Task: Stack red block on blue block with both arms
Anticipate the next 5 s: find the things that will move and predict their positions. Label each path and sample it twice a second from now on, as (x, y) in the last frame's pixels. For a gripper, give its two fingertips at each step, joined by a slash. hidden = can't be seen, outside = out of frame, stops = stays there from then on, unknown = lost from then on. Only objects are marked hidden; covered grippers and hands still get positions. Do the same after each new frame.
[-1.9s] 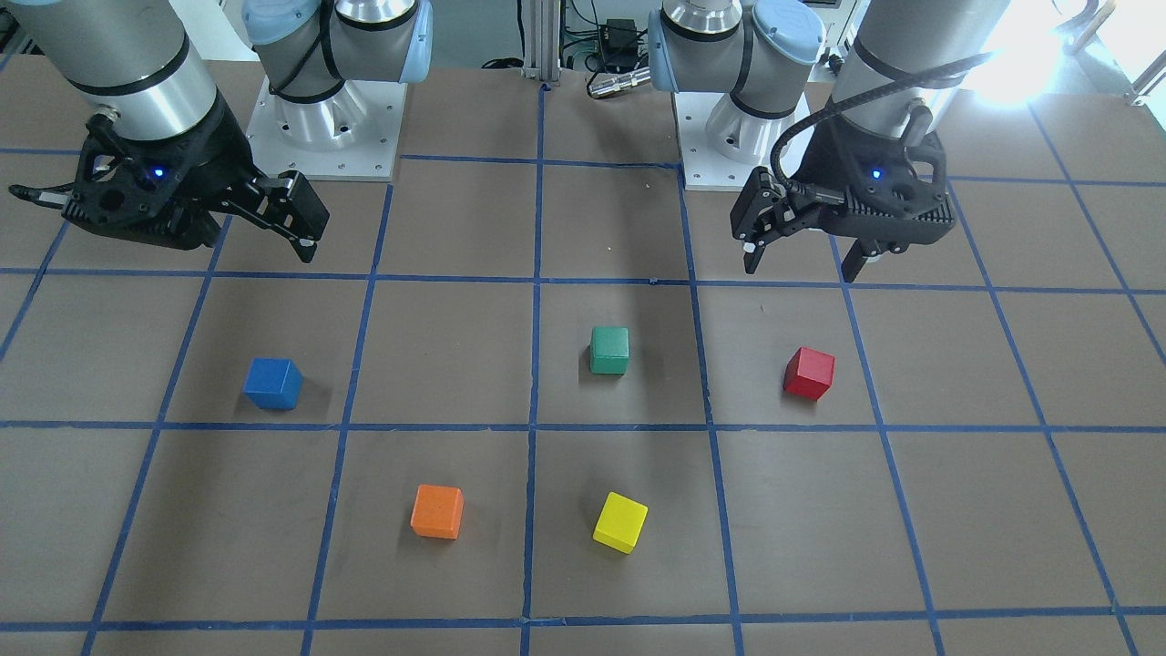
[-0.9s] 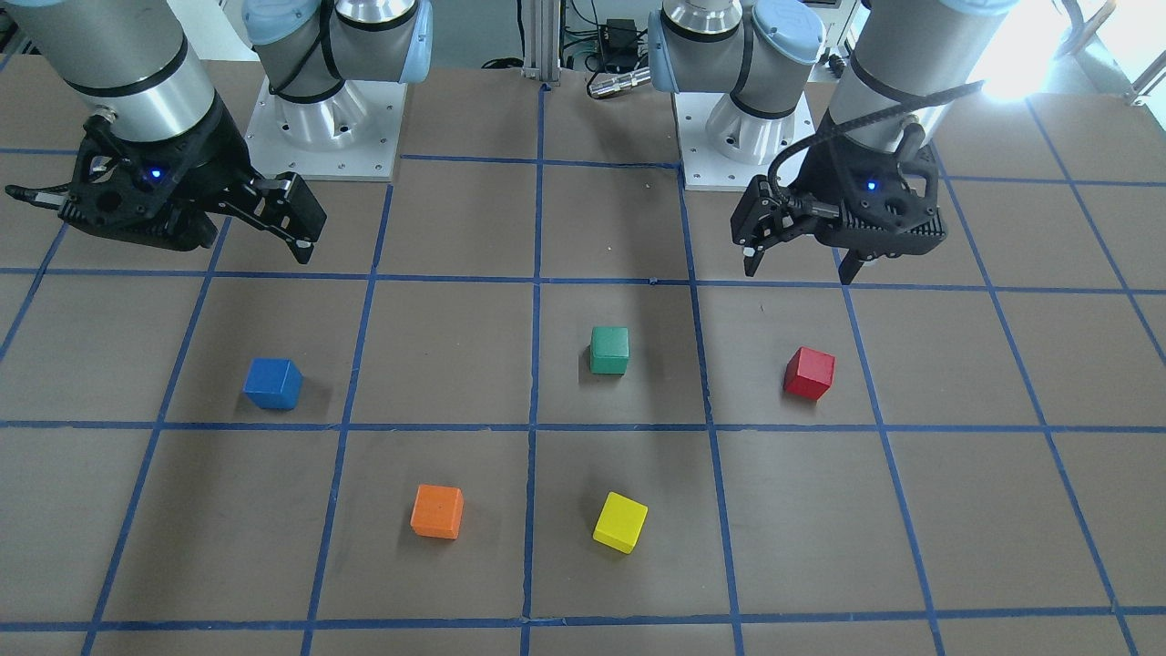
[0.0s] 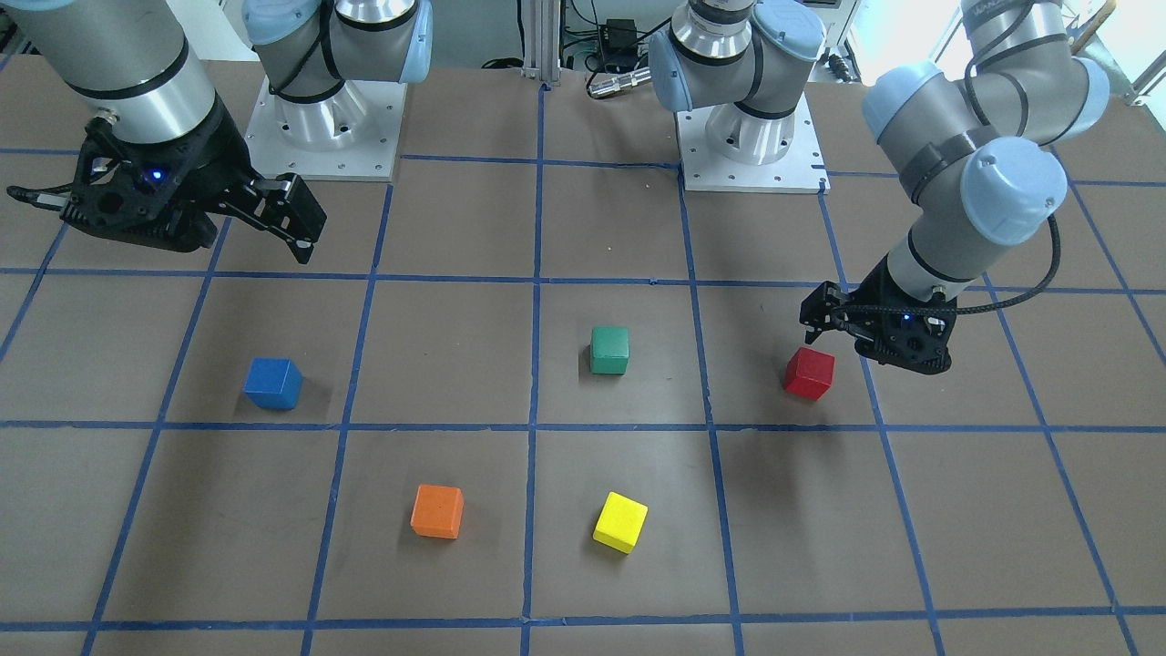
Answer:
red block: (809, 374) (809, 374) (804, 375) (755, 384) (707, 394) (619, 391) (513, 383) (488, 381) stops
robot's left gripper: (875, 356)/(809, 338) (847, 366)/(788, 348) (837, 381)/(791, 368) (832, 384)/(796, 376) (767, 392)/(727, 389) (594, 387)/(553, 384) (510, 382)/(472, 378) (519, 383)/(466, 377) (594, 397)/(522, 395) (753, 406)/(675, 408) (862, 374)/(780, 373)
robot's right gripper: (305, 256)/(217, 241) (304, 256)/(216, 241) (304, 256)/(216, 241) (305, 255)/(217, 241) (306, 255)/(218, 240) (305, 254)/(218, 240) (305, 254)/(218, 239) (306, 254)/(218, 239) (343, 262)/(263, 245) (440, 307)/(371, 282) (492, 367)/(431, 341)

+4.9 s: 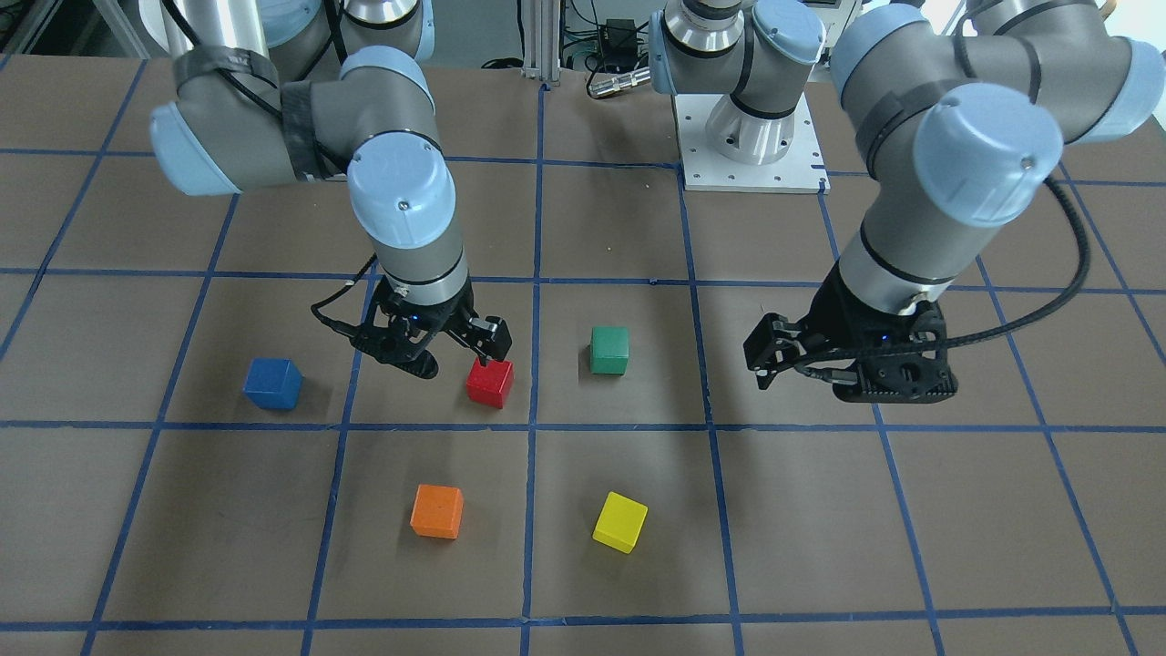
red block: (488, 381) (488, 381) (488, 381) (432, 374) (332, 361) (270, 355) (265, 360) (260, 365) stops
robot's left gripper: (843, 383)/(761, 382) (885, 354)/(801, 352) (893, 349)/(809, 344) stops
robot's right gripper: (484, 357)/(422, 330) (516, 376)/(456, 353) (522, 385)/(465, 364) (490, 386)/(455, 374) (379, 367)/(338, 356) (285, 353)/(242, 346) (280, 360)/(238, 354) (284, 371)/(242, 367) stops

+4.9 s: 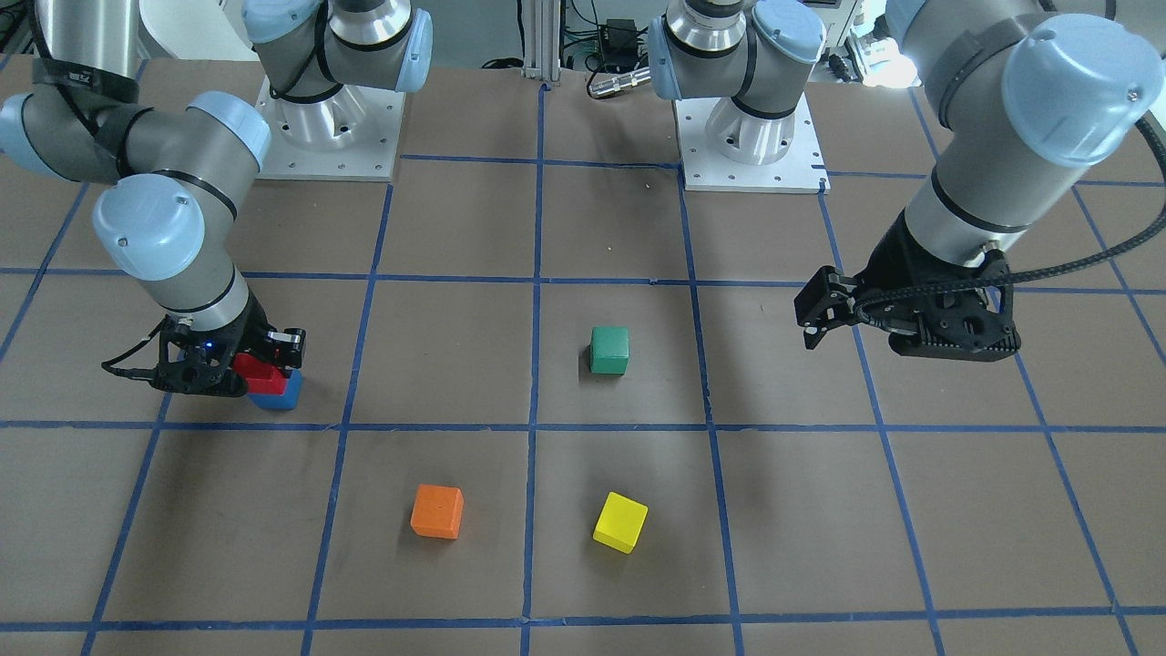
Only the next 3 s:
robot's left gripper: (894, 348)/(810, 342) (893, 347)/(810, 342) (893, 345)/(810, 340) (891, 342)/(806, 335) (862, 308)/(772, 298) (853, 285)/(763, 276) (852, 285)/(762, 275)
robot's right gripper: (287, 372)/(246, 368) (281, 371)/(238, 367) (285, 373)/(215, 364) (256, 358)/(175, 348) (345, 292)/(262, 278) (357, 270)/(269, 257) (356, 274)/(267, 260)

